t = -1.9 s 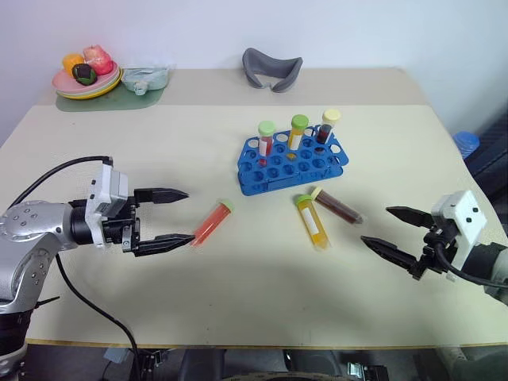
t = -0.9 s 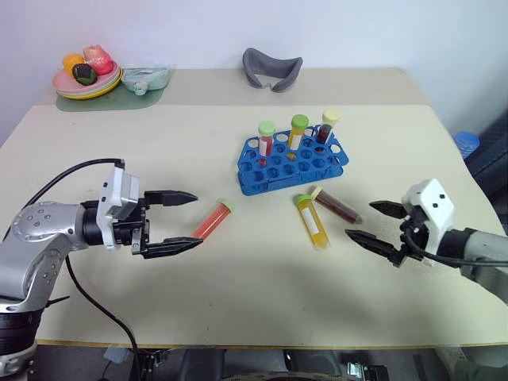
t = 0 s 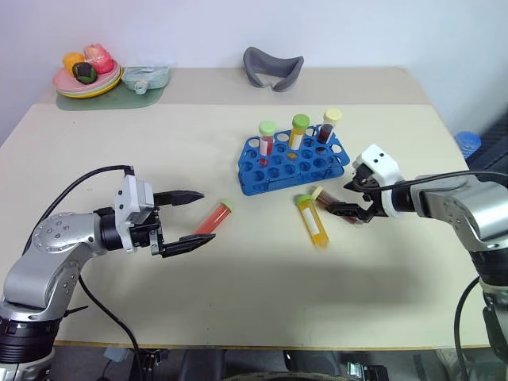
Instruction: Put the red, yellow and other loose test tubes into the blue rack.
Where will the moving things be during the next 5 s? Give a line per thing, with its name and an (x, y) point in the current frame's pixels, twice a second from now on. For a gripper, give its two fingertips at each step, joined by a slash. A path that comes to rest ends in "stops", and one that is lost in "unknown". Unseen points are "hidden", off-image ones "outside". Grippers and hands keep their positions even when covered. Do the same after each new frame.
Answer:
brown test tube with cream cap: (337, 206) (337, 206) (337, 206) (335, 183) (333, 156) (338, 114) (352, 113) (340, 126) (340, 133) (341, 137) (335, 148)
yellow test tube with green cap: (312, 222) (312, 222) (312, 222) (307, 224) (300, 226) (291, 228) (278, 232) stops
left gripper: (205, 195)/(216, 235) (206, 201)/(217, 241) (205, 204)/(217, 244) (205, 203)/(218, 242) (204, 200)/(219, 238) (203, 194)/(219, 230) (203, 187)/(222, 221) (200, 184)/(221, 216) stops
right gripper: (325, 208)/(344, 187) (323, 212)/(339, 191) (324, 210)/(339, 190) (323, 188)/(336, 171) (321, 161)/(332, 148) (324, 117)/(340, 110) (339, 112)/(354, 112) (329, 123)/(345, 125) (330, 130)/(346, 132) (330, 134)/(348, 136) (318, 135)/(350, 132)

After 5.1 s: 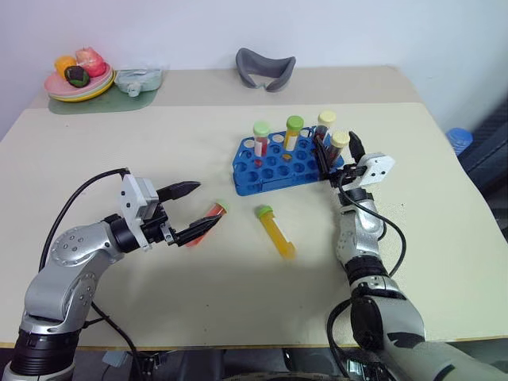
yellow test tube with green cap: (275, 233) (275, 233) (280, 235) (278, 234) (275, 233) (275, 233) (282, 228) (282, 228) (291, 225) (294, 223) (299, 218)
left gripper: (201, 183)/(221, 215) (199, 189)/(217, 221) (196, 196)/(206, 232) (208, 195)/(217, 231) (218, 195)/(226, 231) (215, 197)/(223, 232) (214, 198)/(222, 233) (214, 197)/(222, 232) (214, 196)/(223, 231) stops
right gripper: (314, 136)/(351, 131) (331, 194)/(366, 172) (284, 207)/(309, 189) (274, 222)/(297, 204) (260, 234)/(283, 217) (258, 230)/(282, 212) (266, 221)/(287, 205) (265, 220)/(287, 204) (276, 227)/(298, 210) (278, 227)/(300, 210) (287, 218)/(301, 208)

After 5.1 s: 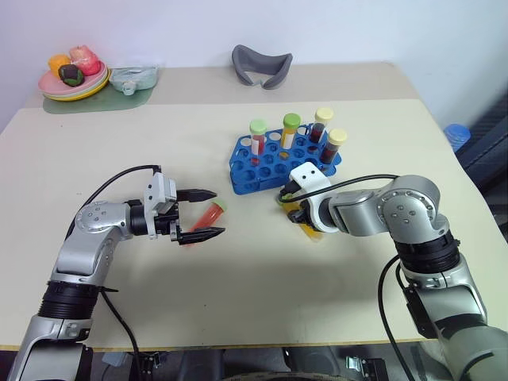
brown test tube with cream cap: (331, 148) hidden hidden (331, 148) (331, 148) (331, 148) (334, 145) (337, 142) stops
yellow test tube with green cap: (300, 217) (308, 163) (314, 111) (306, 124) (305, 131) (305, 139) (310, 138) (314, 137) stops
left gripper: (217, 194)/(225, 229) (218, 192)/(227, 226) (217, 190)/(228, 223) (214, 189)/(227, 221) (214, 187)/(228, 219) (214, 185)/(229, 217) (214, 186)/(229, 219) (214, 187)/(229, 219) (214, 187)/(229, 219) (214, 185)/(230, 217) (213, 180)/(230, 210)
right gripper: (289, 217)/(301, 208) (297, 156)/(317, 153) (303, 98)/(330, 101) (297, 113)/(320, 117) (297, 122)/(318, 125) (296, 131)/(317, 133) (296, 132)/(322, 131) (294, 134)/(328, 128) (293, 138)/(327, 131) (291, 143)/(325, 135) (293, 148)/(323, 139)

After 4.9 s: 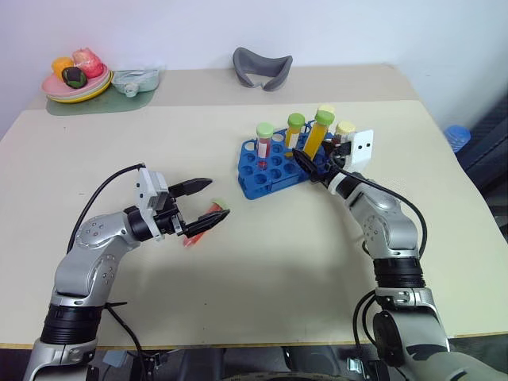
yellow test tube with green cap: (315, 137) (318, 137) (317, 137) (319, 138) (320, 141) (310, 149) (306, 148) (307, 155) (311, 156) (309, 156) (306, 155)
left gripper: (213, 180)/(230, 210) (213, 180)/(230, 210) (213, 182)/(230, 212) (213, 182)/(230, 212) (213, 181)/(230, 211) (213, 181)/(230, 211) (212, 181)/(229, 212) (213, 179)/(230, 210) (212, 179)/(229, 210) (214, 179)/(229, 210) (208, 187)/(222, 220)
right gripper: (292, 149)/(322, 141) (297, 141)/(328, 132) (305, 139)/(325, 133) (307, 137)/(328, 136) (309, 141)/(329, 141) (299, 151)/(321, 148) (296, 152)/(319, 149) (293, 153)/(326, 144) (307, 157)/(342, 147) (273, 218)/(293, 202) (254, 210)/(271, 191)

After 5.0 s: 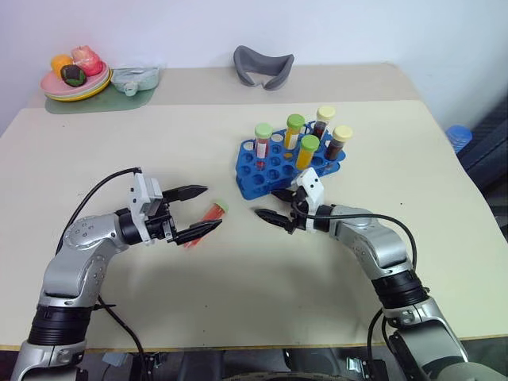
red test tube with light green cap: (206, 223) (206, 223) (206, 223) (210, 223) (210, 223) (210, 223) (210, 223) (206, 221) (209, 194) (232, 127) (268, 121)
left gripper: (208, 187)/(222, 220) (204, 191)/(220, 224) (169, 196)/(185, 225) (174, 205)/(194, 232) (193, 202)/(216, 225) (199, 194)/(221, 217) (207, 196)/(229, 219) (208, 202)/(222, 215) (211, 183)/(222, 190) (225, 110)/(241, 113) (264, 107)/(279, 112)
right gripper: (254, 210)/(271, 191) (260, 217)/(275, 191) (294, 268)/(296, 225) (291, 250)/(293, 208) (288, 244)/(294, 204) (290, 242)/(297, 202) (292, 239)/(300, 200) (293, 238)/(304, 199) (292, 230)/(306, 194) (288, 211)/(309, 180) (313, 211)/(340, 194)

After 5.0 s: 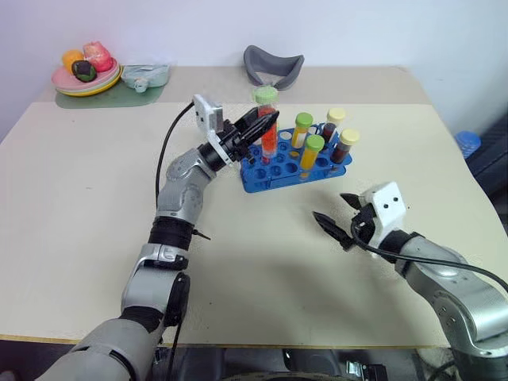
red test tube with light green cap: (268, 121) (283, 136) (297, 138) (289, 141) (287, 141) (282, 146) (280, 147) (279, 150) (278, 149) (275, 159) (275, 159)
left gripper: (264, 107)/(279, 112) (282, 119)/(297, 131) (294, 122)/(311, 132) (287, 125)/(302, 135) (286, 126)/(301, 136) (279, 131)/(295, 141) (277, 133)/(292, 142) (275, 137)/(291, 145) (276, 135)/(292, 145) (272, 139)/(293, 157) (254, 133)/(275, 156)
right gripper: (313, 211)/(340, 194) (321, 224)/(348, 207) (318, 220)/(347, 202) (318, 220)/(347, 202) (319, 219)/(348, 202) (321, 216)/(350, 197) (325, 214)/(355, 194) (330, 216)/(361, 196) (330, 216)/(362, 196) (332, 218)/(363, 198) (326, 217)/(357, 196)

